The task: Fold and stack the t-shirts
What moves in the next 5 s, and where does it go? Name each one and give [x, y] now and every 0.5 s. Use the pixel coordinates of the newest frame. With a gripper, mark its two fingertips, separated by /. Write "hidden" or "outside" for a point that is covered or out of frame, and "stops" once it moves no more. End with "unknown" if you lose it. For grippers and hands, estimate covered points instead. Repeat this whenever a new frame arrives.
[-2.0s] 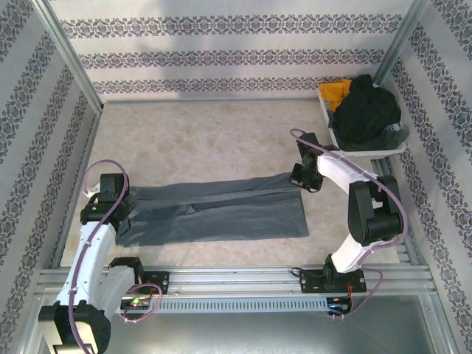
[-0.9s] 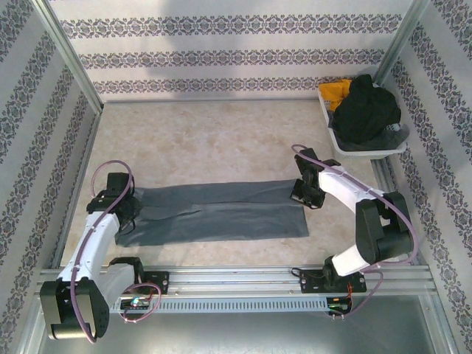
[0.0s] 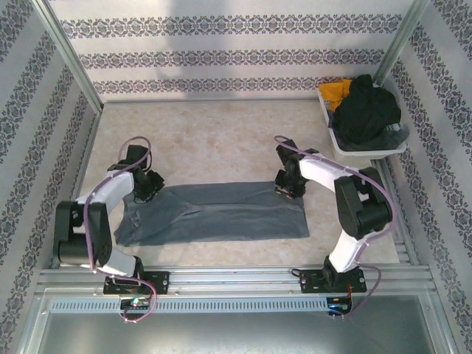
grey t-shirt: [214, 212] [216, 196] [218, 178] stops
robot's left gripper: [156, 192]/[160, 188] [164, 176]/[168, 170] [162, 152]/[169, 147] [170, 161]/[179, 159] [175, 163]/[175, 163] [173, 163]/[174, 163] [196, 192]/[196, 192] [191, 197]/[200, 191] [156, 187]/[165, 182] [158, 189]/[165, 186] [158, 184]/[158, 184]
robot's right gripper: [281, 192]/[288, 195] [284, 171]/[291, 176] [276, 140]/[285, 146] [268, 147]/[279, 153] [266, 149]/[275, 154] [266, 147]/[275, 153] [267, 154]/[277, 160] [270, 158]/[279, 163] [256, 160]/[266, 165] stops

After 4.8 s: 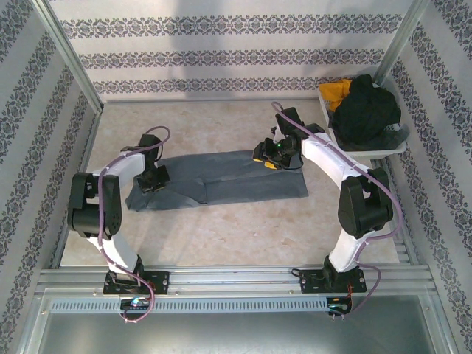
robot's left gripper: [160, 187]/[161, 187] [158, 199]/[159, 199] [150, 232]/[159, 225] [143, 211]/[152, 204] [147, 208]/[154, 202] [151, 204]/[153, 202] [151, 197]/[151, 197] [150, 185]/[150, 185] [143, 168]/[143, 168] [136, 169]/[143, 165] [159, 192]/[166, 187]
robot's right gripper: [255, 159]/[265, 164] [255, 159]/[265, 164] [254, 162]/[264, 167] [252, 167]/[261, 172] [251, 165]/[261, 170] [250, 166]/[260, 171] [250, 165]/[259, 171] [250, 165]/[259, 170] [254, 165]/[263, 171] [259, 167]/[268, 173] [279, 159]/[286, 164]

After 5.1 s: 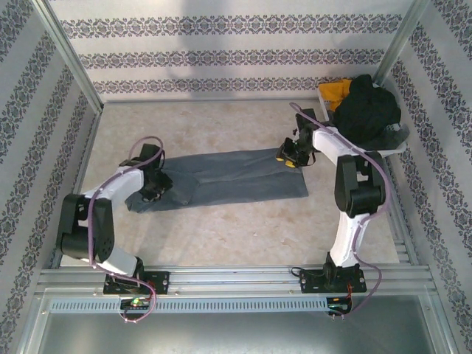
grey t-shirt: [217, 179] [224, 176] [238, 170] [237, 170] [237, 170] [232, 171] [226, 173] [221, 181] [221, 181] [220, 174] [220, 160]
robot's left gripper: [160, 194]/[167, 189] [166, 177]/[171, 171] [205, 128]/[209, 122] [180, 140]/[193, 129] [198, 221]/[208, 213] [213, 242]/[225, 234] [211, 239]/[211, 239] [192, 250]/[192, 250] [193, 249]/[193, 249] [198, 233]/[199, 232] [190, 187]/[190, 187]
robot's right gripper: [279, 159]/[286, 163] [287, 179]/[295, 180] [264, 218]/[273, 222] [263, 187]/[275, 196] [282, 209]/[292, 212] [271, 226]/[274, 226] [263, 230]/[264, 230] [255, 238]/[264, 240] [253, 243]/[263, 245] [249, 231]/[249, 231] [245, 181]/[245, 181]

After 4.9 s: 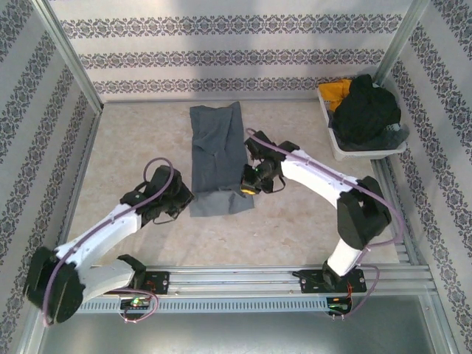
grey t-shirt: [220, 162] [219, 153] [219, 153] [218, 152] [222, 153] [226, 155] [229, 157] [230, 156] [229, 153] [223, 146] [182, 132]
robot's left gripper: [191, 198]/[191, 198] [192, 158]/[192, 158] [182, 170]/[190, 161] [191, 204]/[197, 194] [200, 186]/[200, 185] [194, 203]/[194, 203] [198, 163]/[198, 163] [198, 137]/[203, 126] [217, 166]/[225, 152] [236, 178]/[239, 164] [193, 151]/[193, 151]
robot's right gripper: [246, 191]/[246, 191] [241, 155]/[241, 155] [246, 157]/[257, 163] [243, 190]/[254, 195] [247, 186]/[247, 186] [247, 216]/[247, 217] [252, 167]/[252, 168] [244, 114]/[249, 123] [265, 128]/[274, 139] [272, 158]/[281, 168] [272, 157]/[280, 167]

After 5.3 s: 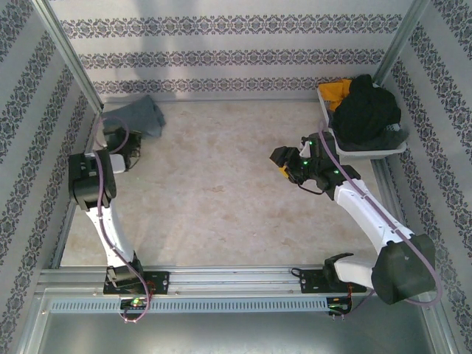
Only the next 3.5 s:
grey t-shirt: [133, 120] [130, 123] [130, 130] stops
robot's left gripper: [140, 135]/[140, 135] [134, 140]/[134, 139] [122, 152]/[129, 141] [136, 149]/[156, 132] [124, 183]/[150, 175] [132, 178]/[157, 174] [134, 166]/[159, 164] [134, 166]/[159, 164]
robot's right gripper: [270, 158]/[278, 168] [260, 149]/[267, 159] [251, 145]/[259, 155] [273, 128]/[287, 145] [305, 151]/[332, 156] [311, 151]/[336, 155] [314, 160]/[339, 164] [309, 165]/[333, 167]

